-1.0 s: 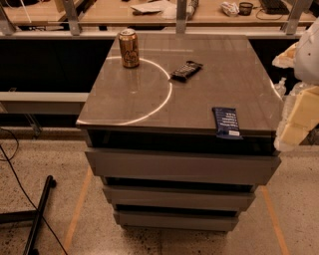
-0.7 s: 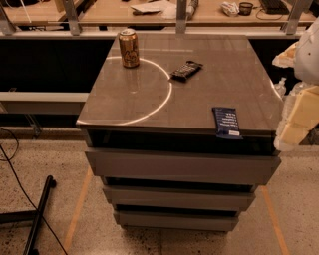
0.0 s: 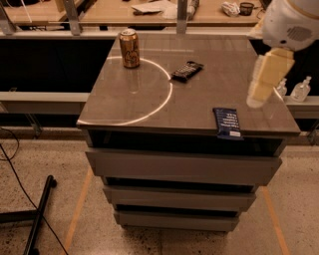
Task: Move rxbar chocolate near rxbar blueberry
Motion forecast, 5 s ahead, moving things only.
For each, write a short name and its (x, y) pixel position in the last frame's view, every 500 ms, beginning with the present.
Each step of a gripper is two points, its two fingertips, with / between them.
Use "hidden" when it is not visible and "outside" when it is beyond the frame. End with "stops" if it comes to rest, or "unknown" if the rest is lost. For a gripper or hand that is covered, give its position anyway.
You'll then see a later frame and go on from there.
robot gripper: (254, 104)/(248, 35) (222, 75)/(229, 18) (197, 70)/(215, 26) (187, 72)/(212, 39) (182, 74)/(209, 46) (179, 76)/(206, 52) (178, 79)/(201, 59) (178, 78)/(193, 63) (180, 75)/(186, 66) (180, 75)/(186, 66) (183, 74)/(189, 65)

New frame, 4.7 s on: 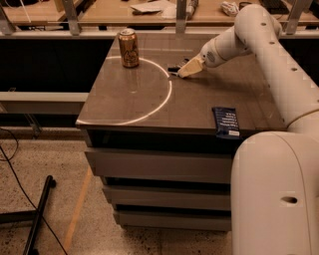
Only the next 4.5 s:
black chocolate rxbar: (184, 68) (188, 66) (201, 72) (219, 81) (236, 90) (243, 95) (246, 101) (248, 108) (249, 115) (249, 115)
robot gripper: (180, 75)/(186, 66) (185, 74)/(191, 64) (199, 81)/(204, 67) (217, 91)/(221, 74) (236, 102)/(239, 81) (242, 107)/(245, 85) (247, 111)/(251, 83) (251, 116)/(256, 78) (255, 120)/(260, 73) (277, 116)/(283, 64)

